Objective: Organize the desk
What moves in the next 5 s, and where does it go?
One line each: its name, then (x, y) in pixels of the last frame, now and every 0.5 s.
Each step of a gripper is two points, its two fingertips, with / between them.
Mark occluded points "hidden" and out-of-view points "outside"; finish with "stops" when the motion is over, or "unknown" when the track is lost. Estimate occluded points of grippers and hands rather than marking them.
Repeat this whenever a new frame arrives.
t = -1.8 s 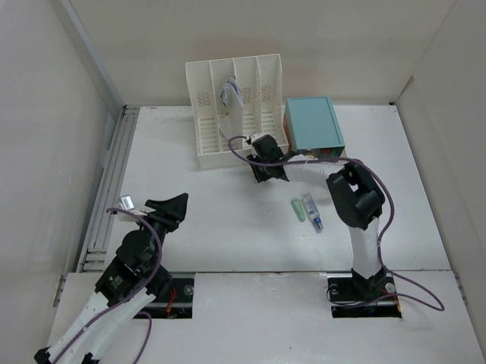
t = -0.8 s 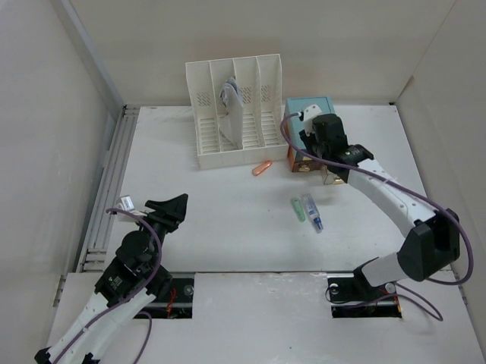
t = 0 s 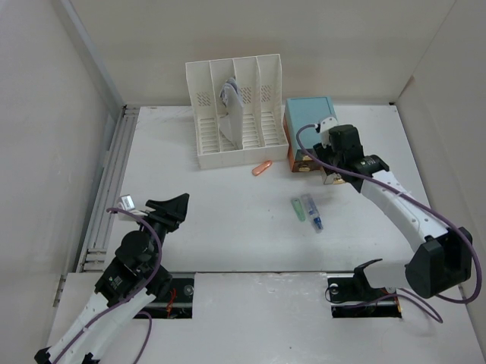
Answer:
clear drawer with gold handle: (334, 171) (334, 171) (334, 171) (330, 165) (327, 162) stops
robot's left gripper: (178, 200)/(186, 194) (178, 200)/(186, 194) (177, 201)/(185, 194) (177, 201)/(185, 194) (177, 201)/(185, 195) (197, 196)/(209, 190) (233, 202)/(251, 203) (267, 193)/(268, 193) (301, 180)/(309, 176) (302, 173)/(312, 167) (298, 177)/(309, 170)
robot's right gripper: (329, 162)/(342, 156) (326, 159)/(326, 159) (329, 179)/(329, 179) (330, 172)/(330, 172) (326, 154)/(326, 154) (326, 158)/(345, 138) (299, 183)/(307, 177) (307, 157)/(308, 157) (353, 120)/(355, 120) (362, 122)/(363, 121) (363, 122)/(364, 121)

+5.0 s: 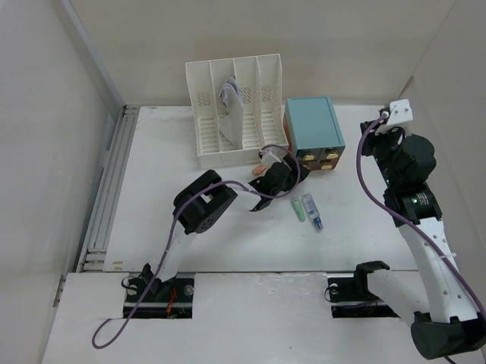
clear bottle with blue cap: (312, 212) (312, 212) (312, 212) (312, 212) (312, 212) (312, 212) (313, 212) (317, 213) (321, 215) stops
green highlighter: (298, 209) (298, 209) (298, 209) (298, 209) (298, 209) (298, 209) (298, 210) (301, 213) (304, 216) stops
clear drawer with gold handle: (305, 164) (305, 164) (305, 164) (305, 164) (305, 165) (305, 169) (307, 175) stops
robot's left gripper: (298, 177)/(308, 170) (306, 169)/(308, 167) (300, 176)/(307, 169) (300, 170)/(305, 165) (301, 168)/(304, 165) (303, 178)/(307, 175) (306, 185)/(310, 182) (311, 196)/(322, 190) (289, 186)/(291, 185) (231, 203)/(251, 200) (224, 209)/(244, 205)
robot's right gripper: (363, 122)/(364, 121) (362, 122)/(364, 122) (360, 124)/(362, 123) (360, 125)/(362, 124) (360, 125)/(362, 124) (360, 125)/(362, 124) (359, 125)/(361, 124) (359, 125)/(362, 124) (342, 140)/(353, 133) (325, 208)/(330, 191) (321, 219)/(328, 202)

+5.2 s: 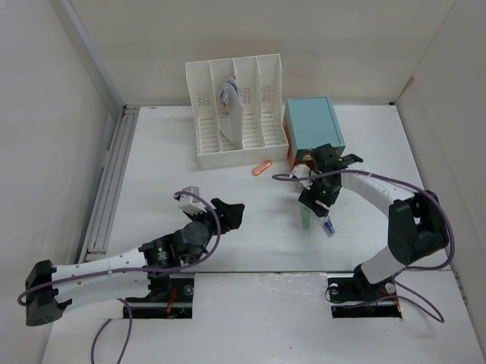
robot's left gripper: (222, 208)/(242, 204) (217, 206)/(237, 202) (213, 207)/(232, 202) (210, 207)/(229, 202) (207, 207)/(226, 201) (205, 207)/(224, 201) (203, 207)/(222, 201) (199, 208)/(217, 201) (199, 208)/(217, 202) (201, 208)/(221, 203) (205, 209)/(226, 204)
robot's right gripper: (318, 216)/(326, 200) (313, 211)/(324, 198) (312, 211)/(322, 198) (308, 212)/(316, 201) (302, 218)/(309, 206) (304, 213)/(311, 201) (311, 213)/(317, 200) (313, 216)/(316, 209) (305, 208)/(307, 200) (294, 182)/(293, 173) (303, 180)/(298, 171)

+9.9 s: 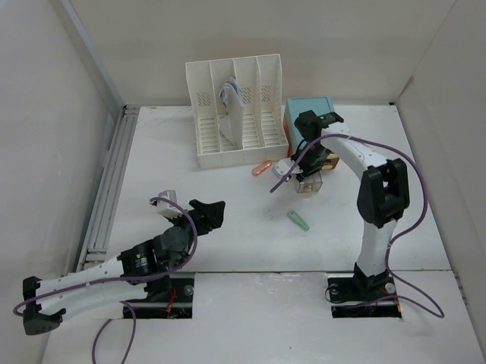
clear drawer with gold handle: (308, 179) (308, 179) (308, 179) (308, 179) (308, 179) (308, 179) (308, 179) (308, 179) (308, 179) hidden (305, 164)
robot's right gripper: (306, 179)/(300, 173) (311, 175)/(306, 169) (313, 176)/(307, 170) (309, 181)/(303, 175) (308, 174)/(302, 167) (310, 170)/(304, 164) (312, 172)/(302, 162) (298, 162)/(298, 162) (307, 206)/(307, 206) (300, 188)/(300, 188) (306, 168)/(306, 168)

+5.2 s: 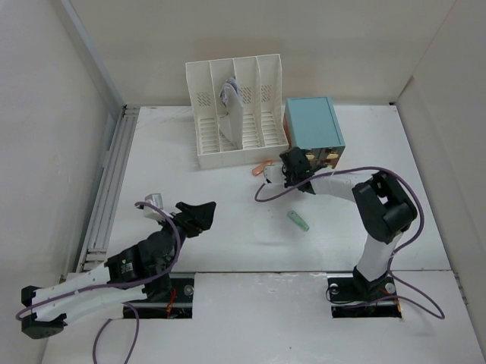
clear drawer with gold handle: (327, 162) (327, 162) (327, 162) (327, 162) (327, 162) (327, 162) (327, 162) (328, 165) (328, 172) (328, 174) (328, 177)
robot's left gripper: (196, 208)/(213, 202) (220, 207)/(231, 206) (239, 210)/(259, 212) (254, 208)/(273, 212) (256, 207)/(274, 212) (256, 207)/(274, 212) (254, 204)/(271, 208) (251, 204)/(268, 208) (248, 206)/(265, 210) stops
robot's right gripper: (306, 170)/(306, 170) (321, 143)/(333, 130) (321, 175)/(339, 175) (327, 176)/(338, 184) (325, 161)/(332, 169) (324, 160)/(328, 167) (322, 160)/(326, 166) (324, 164)/(326, 167) (323, 175)/(330, 181) (320, 180)/(327, 184) (318, 186)/(327, 192)

